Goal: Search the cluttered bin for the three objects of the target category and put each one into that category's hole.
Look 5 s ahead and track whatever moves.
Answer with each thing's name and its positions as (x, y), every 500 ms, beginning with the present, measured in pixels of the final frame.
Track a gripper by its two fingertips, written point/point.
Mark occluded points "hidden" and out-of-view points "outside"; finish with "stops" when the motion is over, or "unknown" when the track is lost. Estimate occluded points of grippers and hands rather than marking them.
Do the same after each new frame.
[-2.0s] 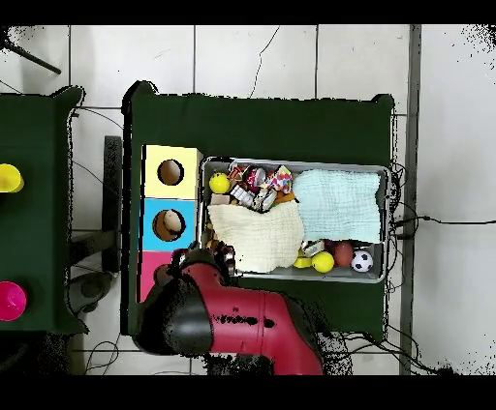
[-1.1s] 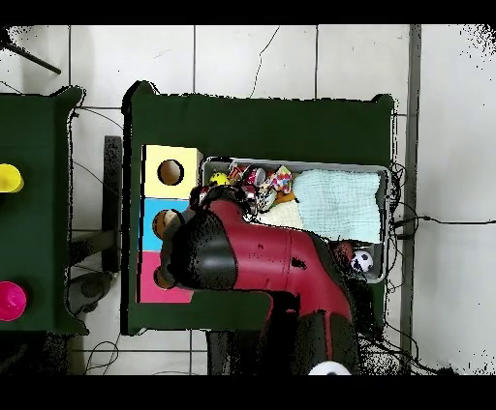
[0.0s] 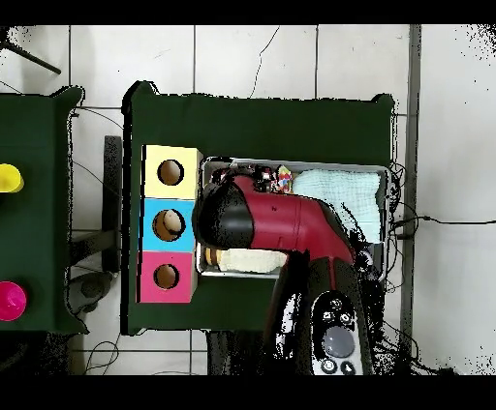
gripper: (243, 165)/(261, 164) (235, 178)/(251, 176) (232, 190)/(248, 188) (235, 197)/(251, 195) (245, 188)/(260, 187) (242, 192)/(257, 191) (227, 199)/(242, 199) (223, 205)/(238, 205) (225, 208)/(240, 208) (226, 206)/(240, 206) (228, 194)/(243, 195)

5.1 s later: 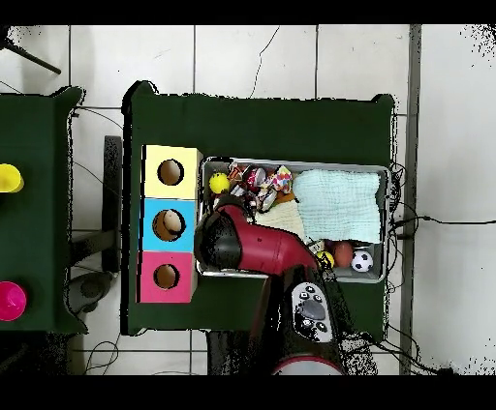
gripper: (230, 192)/(245, 192) (243, 188)/(258, 190) (237, 188)/(252, 188) (231, 191)/(246, 192) (231, 195)/(246, 195) (235, 194)/(250, 194) (241, 194)/(255, 194) stops

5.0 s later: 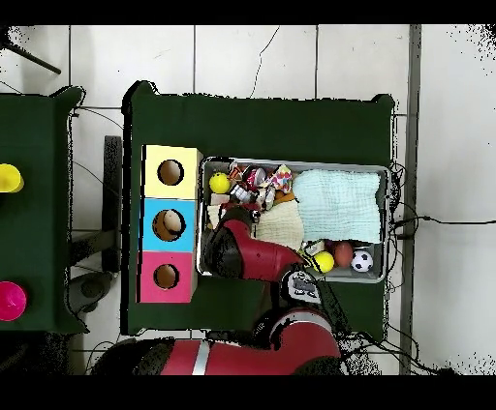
cream cloth: (257, 237) (257, 237) (257, 237) (257, 237) (257, 238) (257, 238) (257, 238) (256, 238) (256, 239) (253, 242) (251, 245)
small yellow animal toy: hidden hidden hidden hidden (236, 211) (236, 211) (236, 211) (236, 211) (236, 212) (227, 220) (219, 229)
gripper: (239, 195)/(253, 196) (240, 192)/(254, 193) (240, 194)/(254, 196) (237, 198)/(251, 200) (234, 210)/(247, 213) (234, 210)/(247, 213) (234, 210)/(248, 213) (238, 212)/(239, 212) (238, 212)/(238, 212) (227, 221)/(228, 221) (218, 230)/(218, 230)

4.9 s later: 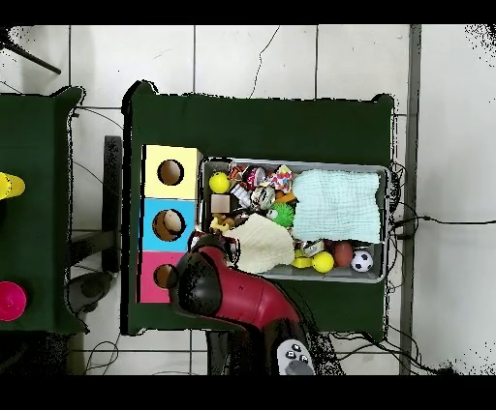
cream cloth: (251, 244) (250, 247) (252, 248) (256, 250) (257, 248) (258, 246) (260, 244) (272, 242) (288, 240) (302, 237) (309, 234)
small yellow animal toy: (219, 228) (216, 230) (222, 231) (232, 231) (246, 232) (264, 230) (280, 226) (296, 220) (315, 213) (331, 206) (337, 200)
gripper: (218, 230)/(219, 230) (217, 230)/(217, 230) (223, 232)/(224, 232) (235, 234)/(236, 234) (251, 237)/(252, 237) (265, 233)/(265, 233) (281, 228)/(281, 227) (296, 222)/(297, 222) (316, 216)/(316, 216) (334, 208)/(335, 207) (339, 201)/(339, 201)

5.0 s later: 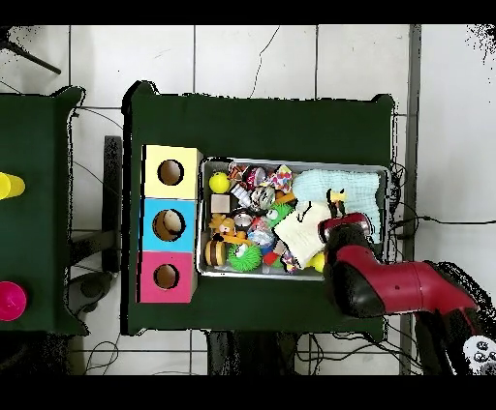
gripper: (339, 202)/(340, 202) (325, 201)/(341, 196) (321, 202)/(336, 197) (319, 201)/(334, 197) (319, 197)/(334, 193) (298, 188)/(312, 182) (284, 190)/(298, 185) (314, 195)/(328, 190) (351, 205)/(351, 205) (338, 209)/(339, 209) (313, 221)/(328, 217)

